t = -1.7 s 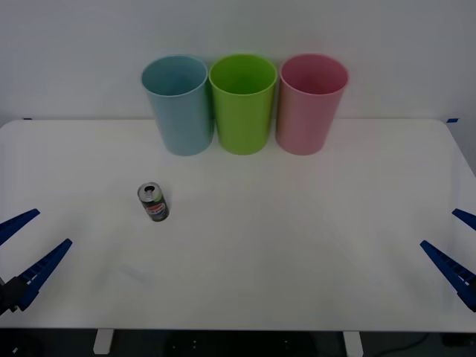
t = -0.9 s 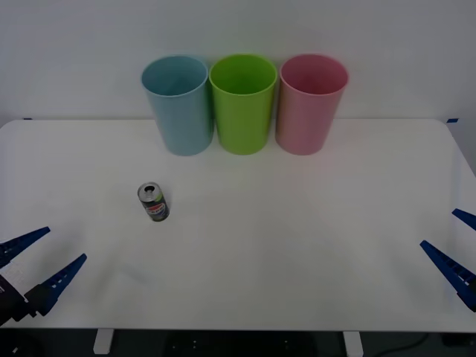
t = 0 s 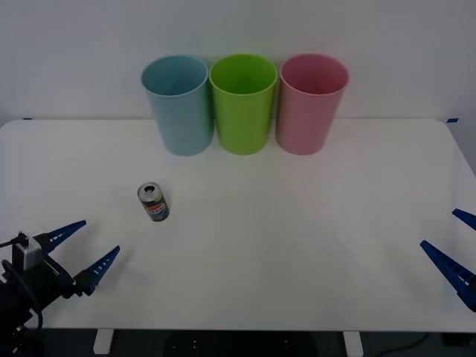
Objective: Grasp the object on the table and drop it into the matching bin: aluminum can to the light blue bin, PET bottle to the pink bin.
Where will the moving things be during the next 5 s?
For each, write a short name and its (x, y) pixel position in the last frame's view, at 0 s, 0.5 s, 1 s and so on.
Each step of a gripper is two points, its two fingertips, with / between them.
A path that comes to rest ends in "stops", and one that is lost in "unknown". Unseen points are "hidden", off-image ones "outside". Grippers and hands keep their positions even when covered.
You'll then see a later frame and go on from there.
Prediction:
black Pepsi can: (153, 202) (153, 202) (153, 202) (153, 202) (153, 202) (153, 202) (153, 201) (150, 198) (147, 183) (141, 155) (130, 121)
robot's left gripper: (118, 244)/(87, 222) (138, 231)/(106, 212) (154, 221)/(121, 205) (166, 212)/(134, 197) (172, 206)/(140, 191) (175, 201)/(143, 187) (169, 198)/(150, 190) (159, 194)/(156, 193) (157, 176)/(154, 175) (153, 152)/(151, 151) (142, 116)/(140, 116)

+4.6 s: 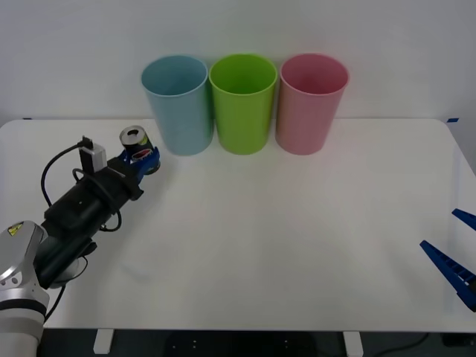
black Pepsi can: (140, 150) (129, 113) (137, 70) (145, 39) (155, 26) (164, 23) (164, 22) hidden hidden hidden hidden
robot's left gripper: (151, 145)/(149, 144) (142, 109)/(140, 108) (150, 63)/(147, 63) (156, 32)/(153, 32) (163, 25)/(160, 25) (172, 24)/(169, 23) (176, 23)/(160, 23) (187, 24)/(146, 23) (195, 24)/(156, 26) (206, 36)/(170, 35) (181, 65)/(146, 59)

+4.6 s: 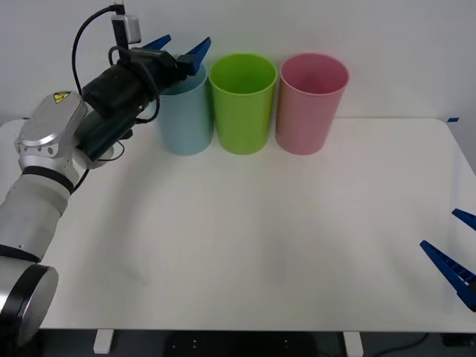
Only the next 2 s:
robot's left gripper: (204, 40)/(168, 38) (176, 72)/(141, 65) (137, 110)/(106, 96) (91, 144)/(58, 121) (63, 180)/(29, 150)

